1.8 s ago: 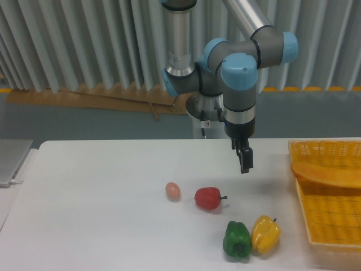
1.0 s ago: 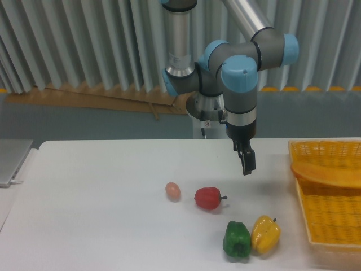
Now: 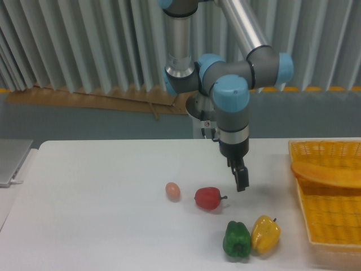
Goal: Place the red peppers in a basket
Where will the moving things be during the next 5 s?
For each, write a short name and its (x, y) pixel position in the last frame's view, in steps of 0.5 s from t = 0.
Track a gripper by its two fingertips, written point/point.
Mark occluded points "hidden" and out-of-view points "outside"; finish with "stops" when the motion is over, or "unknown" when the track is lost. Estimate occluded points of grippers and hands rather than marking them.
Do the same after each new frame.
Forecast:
robot gripper: (241, 190)/(239, 178) (236, 198)/(235, 185) (225, 202)/(223, 189) (212, 201)/(210, 189) (210, 201)/(208, 189) (213, 205)/(210, 193) (215, 209)/(212, 196) (217, 212)/(213, 199) (218, 213)/(214, 201) stops

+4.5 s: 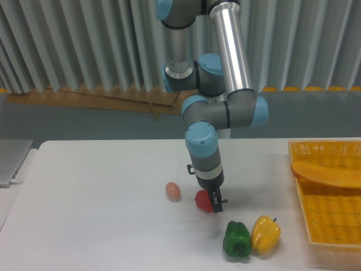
robot gripper: (218, 212)/(215, 202) (219, 211)/(216, 202) (227, 204)/(225, 197) (235, 197)/(233, 191) (229, 199)/(224, 189) (224, 203)/(214, 192) (224, 206)/(211, 195) (225, 208)/(209, 197) (226, 209)/(207, 199) (225, 209)/(208, 200) (224, 208)/(209, 200)

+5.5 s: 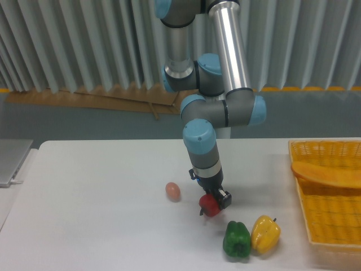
red bell pepper: (210, 205) (217, 201) (228, 195) (247, 183) (266, 172) (287, 162) (311, 155) (327, 154) (333, 155) (333, 157) (328, 157)
robot gripper: (224, 207)/(209, 200) (232, 203)/(216, 196) (244, 196)/(228, 190) (264, 184)/(247, 179) (284, 174)/(268, 167) (305, 165)/(290, 158) (328, 160)/(315, 152) (344, 159)/(332, 151) (348, 161)/(338, 152) (350, 166)/(342, 154) (343, 173)/(337, 160)

